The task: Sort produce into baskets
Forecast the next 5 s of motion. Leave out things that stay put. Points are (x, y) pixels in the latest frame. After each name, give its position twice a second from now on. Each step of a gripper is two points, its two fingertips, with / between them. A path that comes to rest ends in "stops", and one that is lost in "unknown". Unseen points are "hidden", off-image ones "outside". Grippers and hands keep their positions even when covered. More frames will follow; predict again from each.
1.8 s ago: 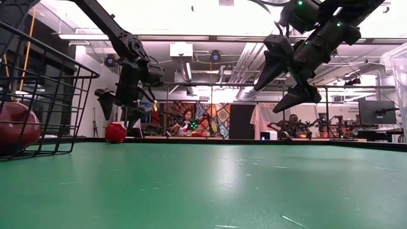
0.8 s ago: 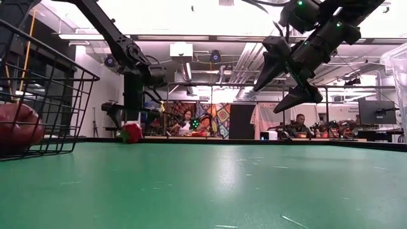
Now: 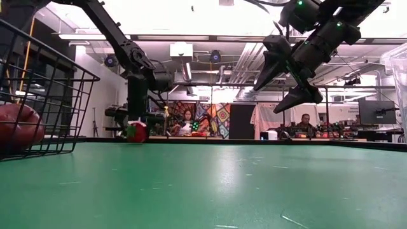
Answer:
red strawberry: (136, 132) (139, 64) (33, 11) hidden hidden hidden hidden hidden hidden hidden hidden
robot's left gripper: (128, 137)/(145, 140) (143, 81)/(155, 76) (12, 30)/outside (77, 15)/outside outside (151, 50)/(154, 19) (117, 62)/(116, 30) (111, 57)/(97, 25) (111, 62)/(97, 29) (104, 80)/(88, 48) (96, 66)/(62, 32)
robot's right gripper: (255, 92)/(274, 113) (257, 94)/(274, 113) (253, 90)/(271, 111) (228, 17)/(239, 56) outside/(255, 5) outside/(286, 20) outside/(283, 5) outside/(283, 5) outside outside outside

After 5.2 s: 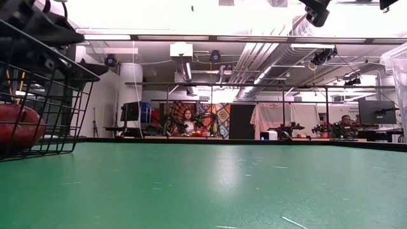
robot's left gripper: (104, 69)/(79, 39) (109, 73)/(91, 46) (107, 80)/(91, 53) (107, 49)/(87, 16) (108, 51)/(89, 20) (108, 51)/(89, 20) (108, 51)/(89, 20) (108, 51)/(89, 20) (108, 52)/(89, 20) (108, 53)/(89, 22) (108, 56)/(90, 25)
robot's right gripper: outside outside outside outside outside outside/(310, 8) (322, 30)/(302, 66) (320, 35)/(302, 71) (332, 32)/(311, 69) (341, 24)/(318, 61) (340, 29)/(318, 66)

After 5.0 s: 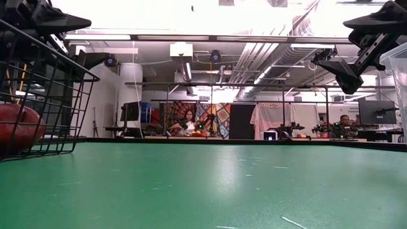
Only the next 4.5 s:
robot's right gripper: (340, 29)/(318, 66) (358, 19)/(327, 60) (340, 44)/(315, 61) stops

